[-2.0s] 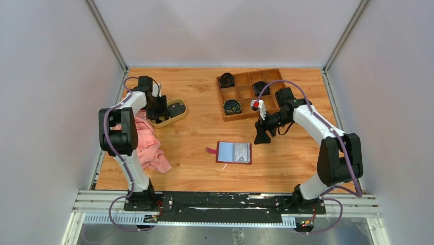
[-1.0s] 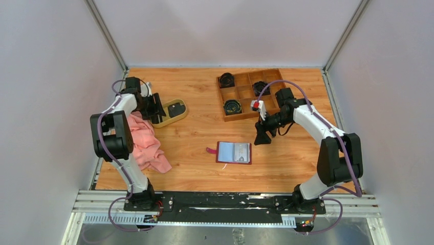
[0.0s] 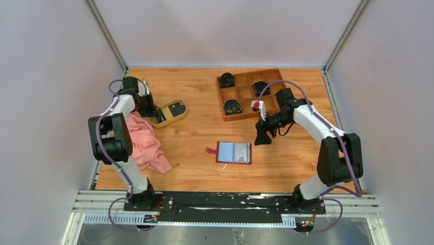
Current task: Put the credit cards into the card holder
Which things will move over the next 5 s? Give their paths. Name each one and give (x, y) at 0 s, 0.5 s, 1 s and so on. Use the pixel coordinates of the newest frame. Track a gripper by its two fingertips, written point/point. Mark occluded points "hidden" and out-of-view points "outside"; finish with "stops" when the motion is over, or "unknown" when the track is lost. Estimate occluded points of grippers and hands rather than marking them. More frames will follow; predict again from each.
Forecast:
black credit card: (159, 115) (169, 112) (202, 117) (218, 127) (234, 136) (235, 136) (236, 136) (237, 137) (238, 139) (242, 145) (243, 147)
robot's left gripper: (159, 115)/(159, 115) (165, 110)/(165, 110) (205, 124)/(205, 124) (223, 133)/(223, 133) (235, 138)/(235, 139) (236, 139)/(236, 139) (235, 138)/(235, 138) (238, 139)/(238, 139) (238, 139)/(239, 141) (211, 136)/(222, 144) (207, 153)/(217, 154)
robot's right gripper: (255, 144)/(257, 134) (254, 143)/(255, 134) (250, 141)/(250, 132) (247, 138)/(245, 130) (242, 131)/(242, 127) (240, 131)/(239, 128) (244, 129)/(243, 124) (240, 132)/(239, 129) (239, 130)/(239, 130) (245, 140)/(245, 140) (247, 142)/(247, 142)

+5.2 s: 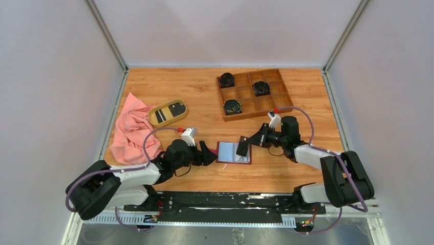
black credit card: (243, 146) (240, 149) (239, 150) (239, 151) (237, 151) (237, 151) (238, 152) (239, 153) (238, 153) (236, 153) (234, 153)
robot's left gripper: (207, 155)/(217, 155) (210, 156)/(217, 155) (214, 158)/(219, 157) (219, 158)/(222, 157) (221, 158)/(223, 157) (221, 158)/(223, 157) (222, 156)/(224, 155) stops
robot's right gripper: (246, 140)/(246, 140) (244, 143)/(244, 143) (243, 144)/(243, 144) (243, 146)/(243, 146) (242, 147)/(242, 147) (240, 145)/(240, 145) (242, 146)/(242, 146) (244, 147)/(244, 147) (243, 147)/(243, 147) (239, 147)/(239, 147) (236, 147)/(236, 147)

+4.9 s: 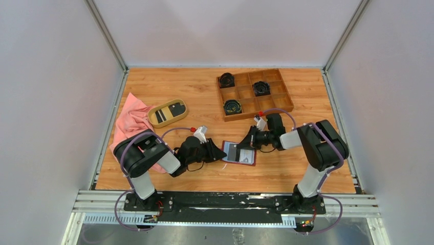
robot's left gripper: (224, 154)/(226, 154) (220, 155)/(226, 154) (215, 154)/(223, 153) (215, 154)/(222, 154) (215, 153)/(222, 153) (213, 150)/(220, 151) (219, 149)/(224, 150) (221, 154)/(224, 155) stops

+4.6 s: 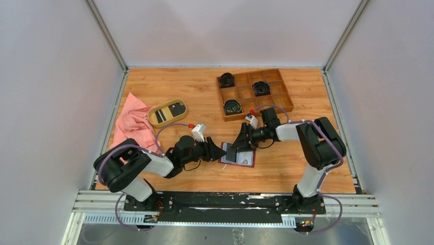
black credit card: (232, 153) (232, 153) (233, 152) (233, 152) (238, 153) (245, 155) stops
robot's left gripper: (221, 151)/(226, 152) (224, 152)/(228, 153) (228, 153)/(230, 153) (230, 152)/(232, 152) (243, 153)/(245, 154) (243, 147)/(248, 151) (196, 110)/(213, 117) (175, 110)/(193, 107) (159, 111)/(175, 104) (156, 116)/(170, 109) (155, 118)/(169, 111)
robot's right gripper: (232, 147)/(237, 151) (232, 147)/(237, 151) (232, 146)/(237, 150) (239, 140)/(245, 142) (251, 131)/(256, 127) (258, 128)/(263, 122) (262, 130)/(268, 118) (264, 135)/(270, 124) stops

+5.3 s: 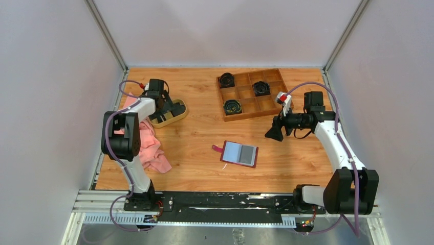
robot's left gripper: (155, 117)/(169, 110) (154, 118)/(166, 112) (154, 119)/(167, 112) (156, 117)/(165, 111) (157, 115)/(165, 109) (158, 114)/(166, 108) (160, 112)/(167, 106) (162, 107)/(169, 102) (166, 108)/(172, 104) stops
robot's right gripper: (265, 135)/(272, 125) (265, 135)/(272, 125) (265, 135)/(272, 125) (265, 135)/(272, 125) (265, 135)/(272, 125) (263, 135)/(268, 126) (218, 114)/(220, 108) (184, 107)/(186, 107) (175, 105)/(177, 105) (173, 106)/(177, 106) (170, 111)/(175, 112)

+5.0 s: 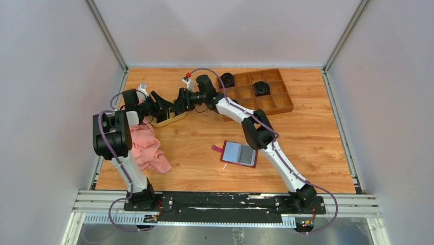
gold credit card with black stripe: (171, 112) (171, 112) (171, 112) (171, 112) (171, 112) (171, 110) (172, 109) (172, 106) stops
robot's left gripper: (168, 109)/(173, 104) (169, 109)/(173, 104) (170, 110)/(174, 104) (171, 110)/(175, 104) (171, 110)/(174, 105) (171, 109)/(174, 105) (170, 110)/(173, 104) (166, 104)/(170, 98) (169, 100)/(171, 98) stops
robot's right gripper: (170, 111)/(175, 112) (168, 112)/(173, 112) (168, 112)/(173, 112) (168, 111)/(173, 112) (169, 110)/(173, 111) (172, 110)/(174, 110) (175, 109)/(175, 109) (175, 105)/(175, 105) stops

